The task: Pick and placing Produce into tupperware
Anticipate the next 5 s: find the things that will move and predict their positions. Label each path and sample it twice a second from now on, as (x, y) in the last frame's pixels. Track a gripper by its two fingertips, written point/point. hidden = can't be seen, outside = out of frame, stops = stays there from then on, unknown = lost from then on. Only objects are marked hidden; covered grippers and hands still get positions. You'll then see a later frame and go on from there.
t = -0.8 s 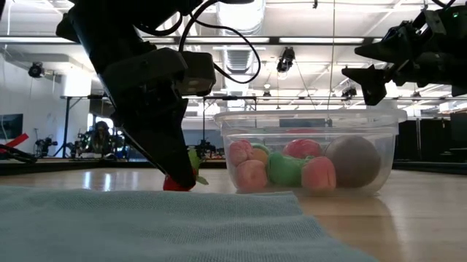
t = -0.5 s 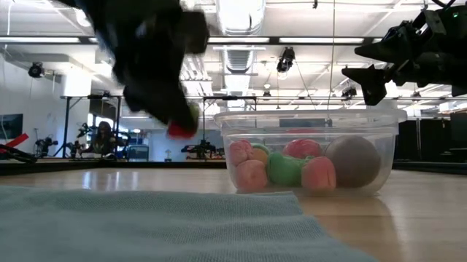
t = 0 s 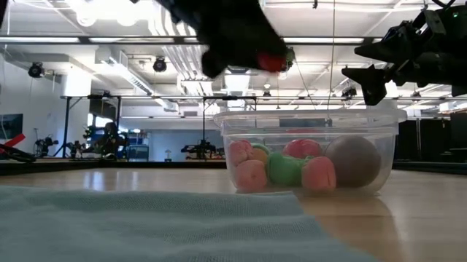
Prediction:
red toy strawberry with green leaves: (274, 59) (313, 147) stops
robot's left gripper: (277, 65)/(283, 51) (278, 70)/(291, 42) outside outside outside (90, 13)/outside (87, 61)/(47, 29) (87, 73)/(49, 42) (87, 81)/(49, 52) (87, 84)/(49, 55) (87, 85)/(49, 56)

